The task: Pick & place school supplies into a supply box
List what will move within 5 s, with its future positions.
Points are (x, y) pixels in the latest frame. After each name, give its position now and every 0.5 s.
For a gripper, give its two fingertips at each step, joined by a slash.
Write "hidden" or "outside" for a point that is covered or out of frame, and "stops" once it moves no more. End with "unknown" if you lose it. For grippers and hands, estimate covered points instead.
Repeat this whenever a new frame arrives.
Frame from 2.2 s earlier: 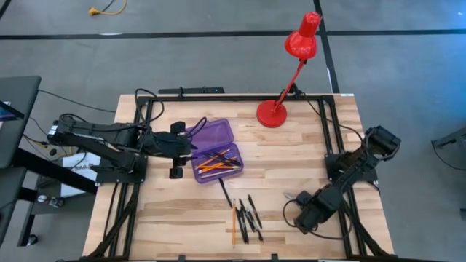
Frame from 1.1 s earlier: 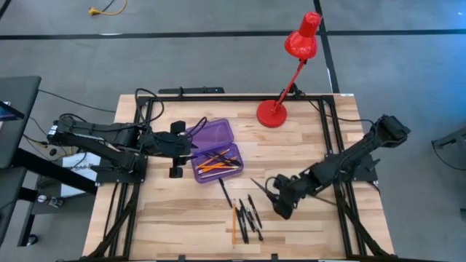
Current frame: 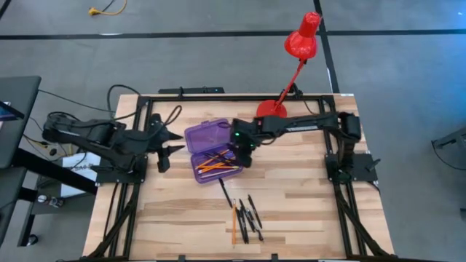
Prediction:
red-handled scissors: (234, 151) (222, 151) (217, 152) stops
robot's left gripper: (183, 138)/(185, 146) (178, 137)/(180, 145) (179, 140)/(181, 147) (182, 155)/(184, 162) stops
robot's right gripper: (239, 153)/(240, 152) (233, 152)/(233, 152) (232, 156)/(232, 155) (233, 160)/(234, 156) (218, 151)/(219, 148) (210, 151)/(212, 144) stops

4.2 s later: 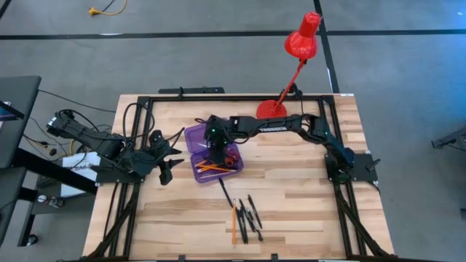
red-handled scissors: (218, 154) (219, 154) (219, 155) (221, 154) (224, 159) (226, 163) stops
robot's left gripper: (182, 153)/(184, 160) (182, 153)/(184, 160) (182, 154)/(184, 161) (182, 153)/(183, 160) (182, 152)/(183, 159) (181, 152)/(183, 159) (182, 153)/(183, 160) (200, 170)/(198, 177) (214, 179)/(212, 186) (228, 185)/(224, 191) (229, 191)/(226, 197)
robot's right gripper: (209, 150)/(211, 145) (209, 150)/(210, 144) (210, 154)/(211, 149) (210, 151)/(210, 149) (215, 157)/(215, 155) (218, 165)/(217, 160) (225, 159)/(225, 149) (248, 175)/(250, 165) (268, 191)/(273, 183) (291, 178)/(296, 173) (293, 180)/(298, 174)

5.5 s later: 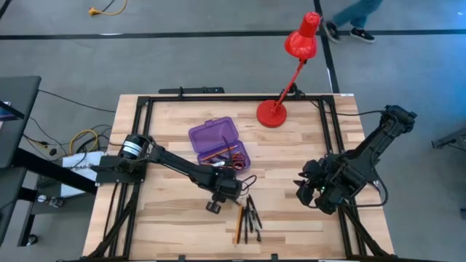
black pen: (230, 196) hidden hidden hidden hidden hidden (223, 159) stops
robot's left gripper: (222, 195)/(221, 197) (217, 199)/(217, 200) (215, 209)/(214, 210) (226, 179)/(226, 180) (223, 160)/(223, 160) (222, 152)/(224, 159) (220, 157)/(221, 168) (202, 148)/(202, 160) (185, 140)/(186, 152) (182, 138)/(183, 151) (182, 139)/(183, 151)
robot's right gripper: (294, 181)/(299, 175) (295, 182)/(299, 175) (294, 180)/(298, 172) (291, 181)/(294, 174) (288, 184)/(292, 177) (288, 183)/(292, 176) (278, 183)/(282, 177) (256, 200)/(261, 196) (258, 212)/(263, 207) (258, 214)/(262, 209) (258, 215)/(262, 211)

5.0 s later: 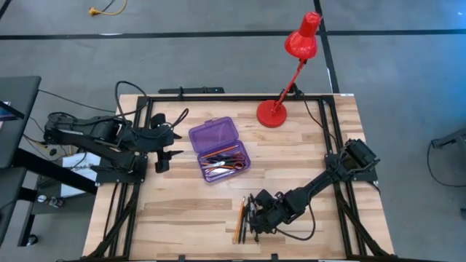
black pen: (257, 210) hidden (261, 205) (264, 202) (264, 191) (248, 175) (236, 164) (228, 162) (222, 163) stops
robot's left gripper: (182, 139)/(183, 151) (182, 139)/(183, 151) (181, 137)/(183, 149) (181, 137)/(183, 149) (182, 137)/(184, 149) (182, 137)/(184, 149) (182, 137)/(185, 149) (184, 137)/(187, 148) (183, 137)/(187, 148) (183, 137)/(187, 149) (194, 147)/(195, 160)
robot's right gripper: (258, 215)/(262, 211) (261, 203)/(265, 200) (262, 198)/(265, 195) (265, 193)/(265, 192) (260, 193)/(260, 193) (244, 177)/(244, 177) (231, 160)/(231, 160) (224, 157)/(224, 157) (226, 154)/(226, 153) (227, 154)/(227, 149) (244, 155)/(245, 149)

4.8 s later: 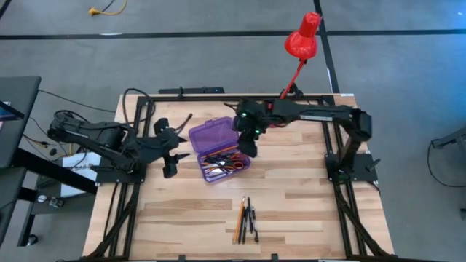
black pen: (242, 225) (242, 225) (242, 225) (242, 225) (242, 225) (242, 225) (242, 225) (244, 224) (248, 223) (251, 221) (252, 221)
black pen: (245, 226) (245, 226) (245, 226) (245, 226) (245, 226) (245, 226) (245, 226) (248, 224) (251, 223) (255, 222) (256, 221)
black and clear pen: (255, 225) (255, 225) (255, 225) (255, 225) (255, 225) (255, 225) (255, 225) (258, 224) (261, 223) (264, 222) (265, 222)
robot's left gripper: (187, 141)/(190, 153) (207, 158)/(206, 170) (218, 180)/(211, 189) (237, 195)/(228, 203) (243, 204)/(235, 210) (244, 203)/(236, 208) (246, 203)/(237, 209) (244, 204)/(237, 208) (235, 204)/(234, 205) (224, 201)/(223, 201) (216, 200)/(215, 200)
robot's right gripper: (237, 150)/(237, 145) (257, 166)/(258, 160) (269, 189)/(273, 185) (282, 205)/(288, 201) (287, 212)/(293, 208) (288, 213)/(293, 210) (288, 213)/(294, 210) (288, 213)/(293, 210) (288, 213)/(294, 210) (289, 211)/(295, 207) (286, 206)/(292, 202)

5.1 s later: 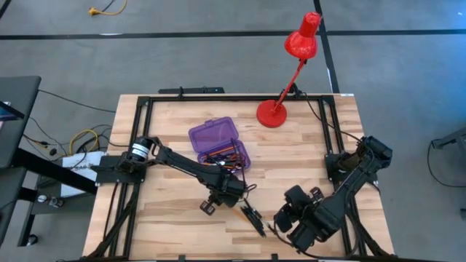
orange pencil: (236, 212) (236, 212) (236, 212) (236, 210) (235, 207) (237, 202) (234, 175) (229, 159) (227, 159) stops
black pen: (252, 221) (252, 221) (252, 221) (255, 217) (258, 213) stops
black pen: (256, 221) (256, 221) (256, 221) (258, 217) (261, 213) stops
black pen: (254, 214) (254, 214) (254, 214) (257, 210) (260, 206) stops
black and clear pen: (265, 222) (265, 222) (265, 222) (268, 217) (272, 212) stops
robot's left gripper: (217, 200)/(216, 201) (222, 196)/(218, 201) (226, 196)/(222, 202) (219, 199)/(219, 200) (221, 198)/(221, 198) (220, 202)/(220, 202) (228, 173)/(228, 173) (212, 151)/(212, 151) (212, 157)/(212, 158) (215, 153)/(214, 158) (221, 134)/(220, 140)
robot's right gripper: (286, 205)/(292, 201) (290, 201)/(295, 197) (293, 202)/(298, 198) (296, 202)/(302, 198) (297, 203)/(303, 199) (298, 203)/(303, 199) (297, 203)/(302, 198) (297, 203)/(302, 198) (297, 202)/(302, 197) (297, 201)/(302, 196) (289, 190)/(294, 186)

